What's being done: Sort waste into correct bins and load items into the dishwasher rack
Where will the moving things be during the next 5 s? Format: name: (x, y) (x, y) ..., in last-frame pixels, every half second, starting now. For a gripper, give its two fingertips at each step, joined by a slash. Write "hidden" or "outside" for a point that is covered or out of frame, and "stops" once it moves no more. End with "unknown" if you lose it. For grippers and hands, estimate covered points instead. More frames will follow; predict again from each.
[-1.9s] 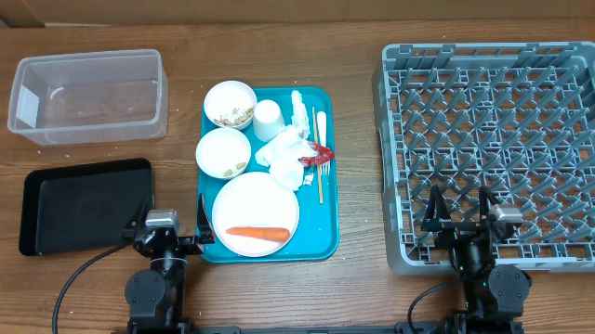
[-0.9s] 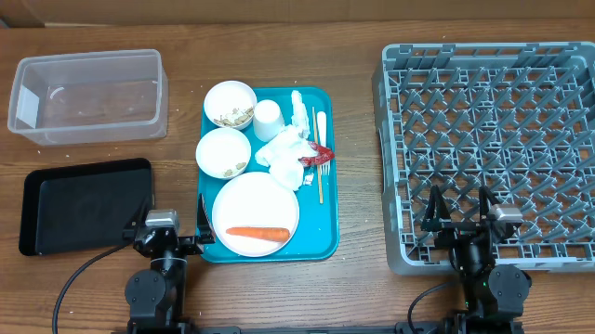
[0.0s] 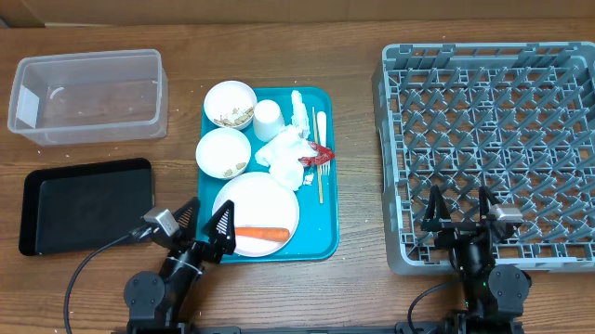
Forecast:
orange carrot: (258, 233) (258, 233) (258, 233) (258, 233) (258, 233) (258, 233) (258, 233) (258, 233) (258, 233) (242, 225) (215, 212)
robot's left gripper: (197, 199)/(229, 201) (190, 201)/(232, 206) (224, 168)/(267, 172) (220, 150)/(263, 150) (230, 158)/(269, 160) (246, 174)/(289, 171) (237, 257)/(270, 219) (248, 254)/(267, 213) (257, 249)/(274, 213) (255, 241)/(265, 218) (252, 230)/(257, 222)

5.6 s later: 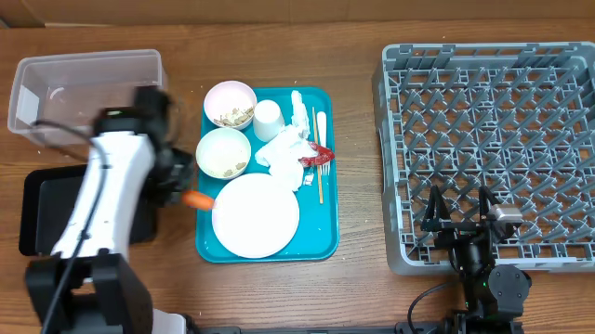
orange carrot: (183, 196) (98, 214) (91, 227) stops
white bowl: (223, 153) (223, 153) (223, 153) (223, 153) (223, 153) (222, 153) (217, 153) (152, 155) (121, 172) (114, 183) (100, 179)
robot's left gripper: (174, 199)/(179, 191) (79, 222)/(79, 212) (78, 243)/(83, 202) (110, 176)/(141, 136) (225, 150)/(267, 143) (239, 159)/(257, 159) (238, 159)/(238, 159) (185, 131)/(185, 131) (124, 161)/(124, 160) (115, 169)/(115, 168) (84, 172)/(84, 172)

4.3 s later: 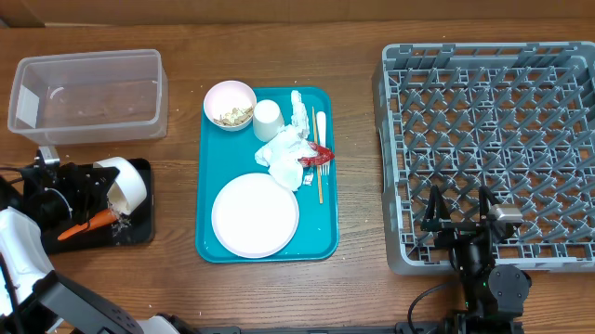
white bowl: (121, 185) (104, 181) (97, 178) (102, 176) (119, 165) (153, 152) (210, 152) (222, 154) stops
robot's left gripper: (117, 171)/(118, 170) (96, 171)/(95, 171) (80, 170)/(79, 170) (80, 171)/(80, 171) (90, 169)/(90, 169) (156, 148)/(156, 148) (242, 144)/(242, 144) (220, 141)/(253, 139) (195, 103)/(229, 99) (202, 109)/(233, 103) (204, 118)/(227, 114)

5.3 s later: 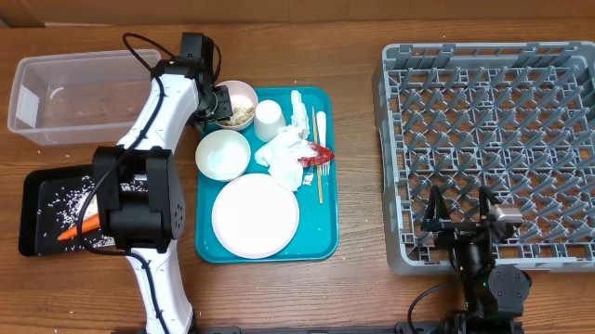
pink bowl: (232, 105) (234, 97) (206, 82) (119, 102) (37, 172) (15, 213) (27, 212) (20, 203) (15, 198) (30, 187) (84, 141)
robot's left gripper: (208, 118)/(223, 115) (212, 111)/(212, 111) (191, 81)/(191, 81) (92, 98)/(93, 98) outside outside (21, 214)/(21, 214) (7, 195)/(7, 195) (1, 181)/(1, 181) (21, 189)/(22, 189) (18, 156)/(19, 156)

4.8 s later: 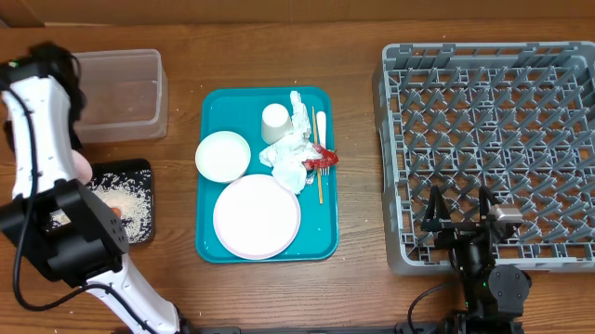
pink bowl: (63, 169) (125, 86) (207, 68) (238, 79) (236, 109) stops
robot's left gripper: (28, 169)/(29, 169) (99, 102)/(99, 102) (218, 57)/(218, 57) (201, 88)/(202, 88) (205, 120)/(221, 114) (153, 93)/(198, 75) (137, 103)/(190, 83) (103, 134)/(147, 101) (96, 150)/(135, 112) (247, 137)/(294, 125) (314, 154)/(358, 151)
robot's right gripper: (434, 187)/(481, 187) (434, 186)/(481, 187) (434, 187)/(481, 187) (434, 187)/(481, 187) (434, 186)/(481, 187) (434, 187)/(481, 187) (434, 187)/(481, 187) (435, 187)/(481, 187) (410, 198)/(448, 186) (405, 201)/(441, 188) (405, 201)/(441, 188)

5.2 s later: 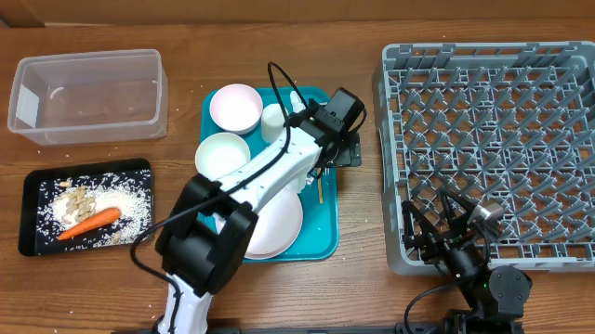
large crumpled white napkin: (288, 161) (288, 161) (288, 161) (291, 153) (264, 139) (161, 114) (107, 104) (111, 106) stops
red foil wrapper: (321, 161) (321, 161) (321, 161) hidden (266, 118) (174, 96) (125, 81) (143, 80) stops
robot's left gripper: (307, 156)/(350, 152) (317, 148)/(344, 146) (319, 149)/(337, 149) (329, 141)/(329, 141) (308, 124)/(308, 124) (188, 79)/(188, 79) (83, 76)/(118, 45) (152, 69)/(167, 59) (282, 104)/(325, 107) (307, 134)/(337, 124) (302, 126)/(327, 119)

